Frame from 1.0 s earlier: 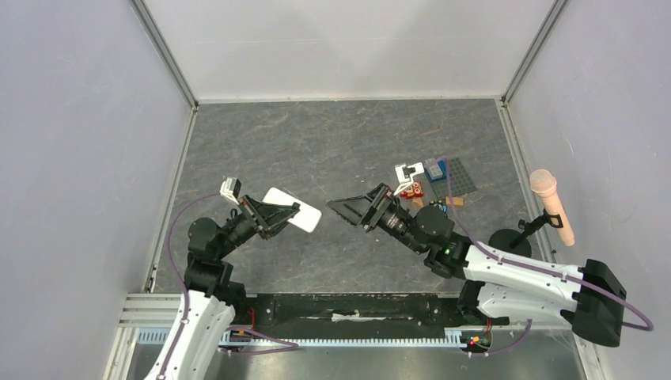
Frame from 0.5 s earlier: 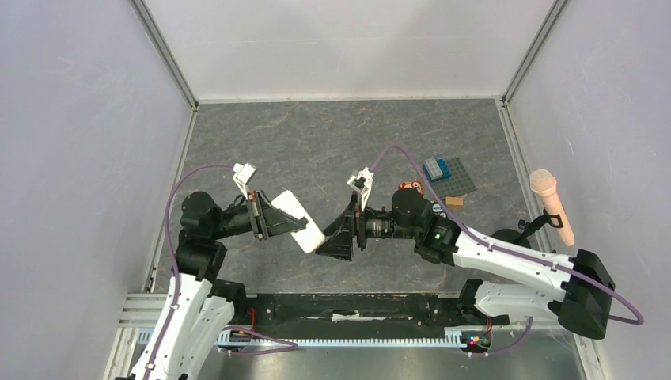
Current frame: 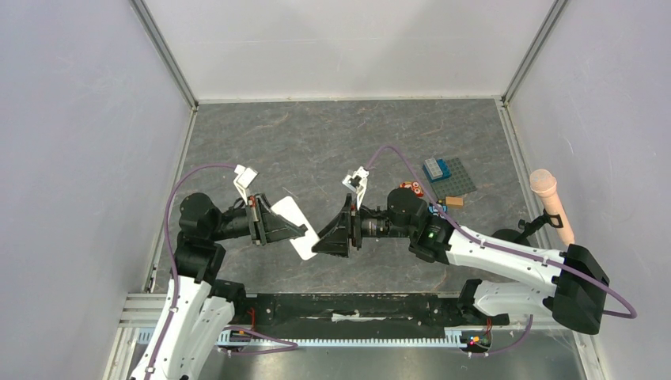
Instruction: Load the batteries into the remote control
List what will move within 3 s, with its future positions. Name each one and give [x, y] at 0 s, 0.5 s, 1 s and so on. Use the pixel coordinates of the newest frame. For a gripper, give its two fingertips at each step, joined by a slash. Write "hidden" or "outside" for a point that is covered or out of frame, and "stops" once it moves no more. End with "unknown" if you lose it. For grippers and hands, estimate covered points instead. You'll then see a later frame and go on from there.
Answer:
white remote control: [296, 228] [296, 228] [296, 228] [321, 202] [374, 202] hidden hidden
robot's left gripper: [304, 230]/[304, 231] [303, 229]/[304, 230] [303, 230]/[303, 231] [297, 224]/[304, 225] [276, 227]/[291, 223] [273, 236]/[289, 229] [270, 239]/[288, 230]
robot's right gripper: [313, 246]/[318, 234] [311, 241]/[316, 231] [307, 240]/[308, 239] [328, 218]/[330, 216] [387, 214]/[391, 213] [400, 219]/[403, 218] [382, 225]/[403, 217]

